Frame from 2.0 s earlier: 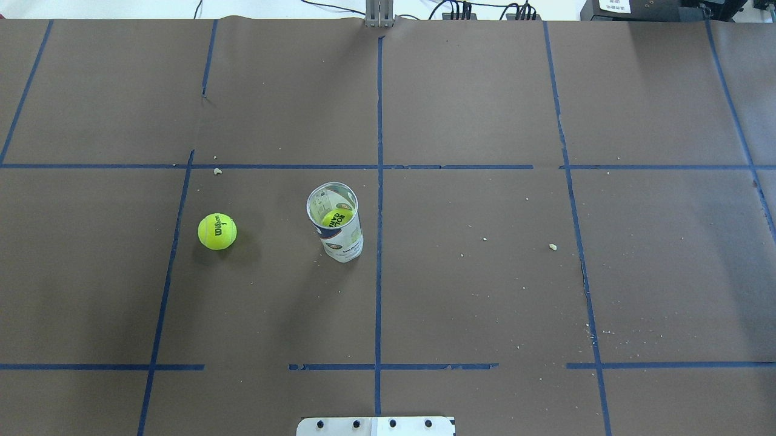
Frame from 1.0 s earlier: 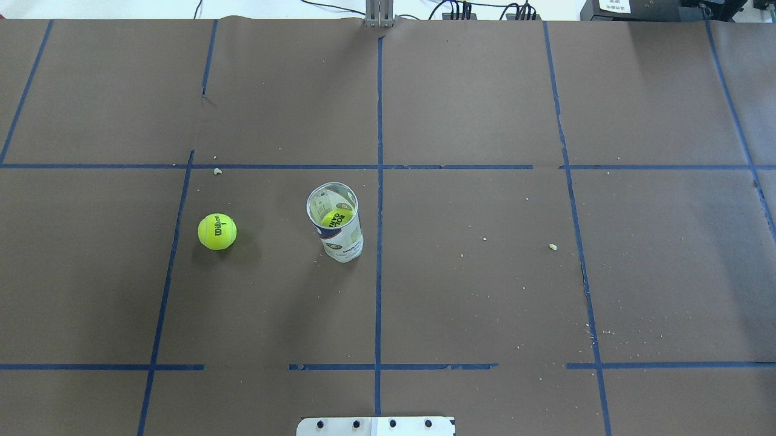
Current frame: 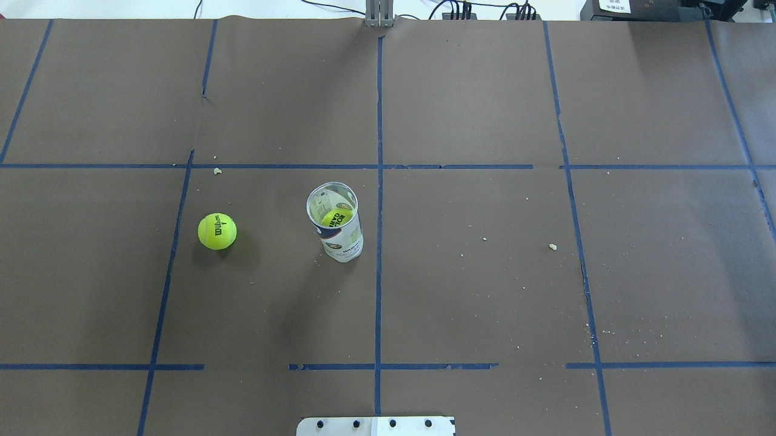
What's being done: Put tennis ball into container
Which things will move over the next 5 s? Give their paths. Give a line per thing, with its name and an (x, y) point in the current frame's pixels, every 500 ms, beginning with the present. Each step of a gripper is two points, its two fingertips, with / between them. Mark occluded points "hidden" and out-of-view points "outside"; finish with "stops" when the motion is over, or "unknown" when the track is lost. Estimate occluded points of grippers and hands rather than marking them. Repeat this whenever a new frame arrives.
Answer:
yellow tennis ball: (217, 231) (217, 231) (217, 231) (217, 231) (217, 231) (217, 231) (204, 213) (191, 195) (197, 179) (224, 166) (258, 168)
robot's left gripper: outside (65, 126)/(116, 130) (147, 171)/(196, 168) (182, 212)/(228, 207) (189, 230)/(234, 225) (194, 235)/(236, 231) (204, 233)/(235, 230) (188, 209)/(221, 205) (170, 182)/(209, 175) (197, 171)/(239, 159) (280, 192)/(320, 178)

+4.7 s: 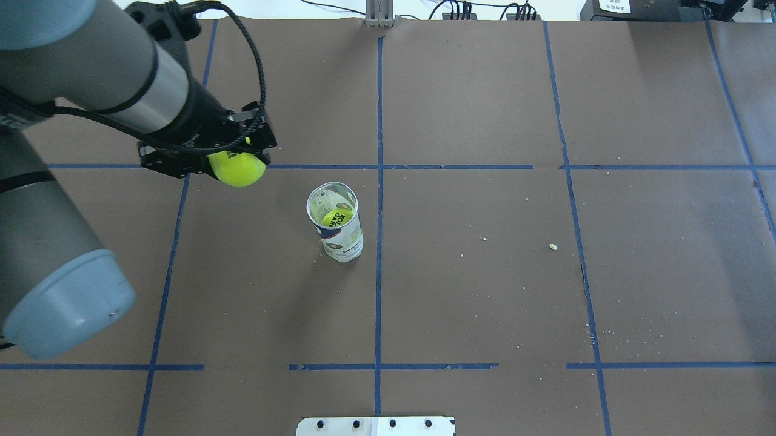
yellow tennis ball: (238, 160) (277, 175) (316, 191) (335, 203) (333, 211) stops
robot's left gripper: (235, 175)/(276, 162) (307, 203)/(345, 189) (319, 204)/(356, 191) (310, 205)/(361, 187) (303, 204)/(360, 185) (231, 168)/(292, 160) (77, 99)/(134, 110) outside outside outside outside

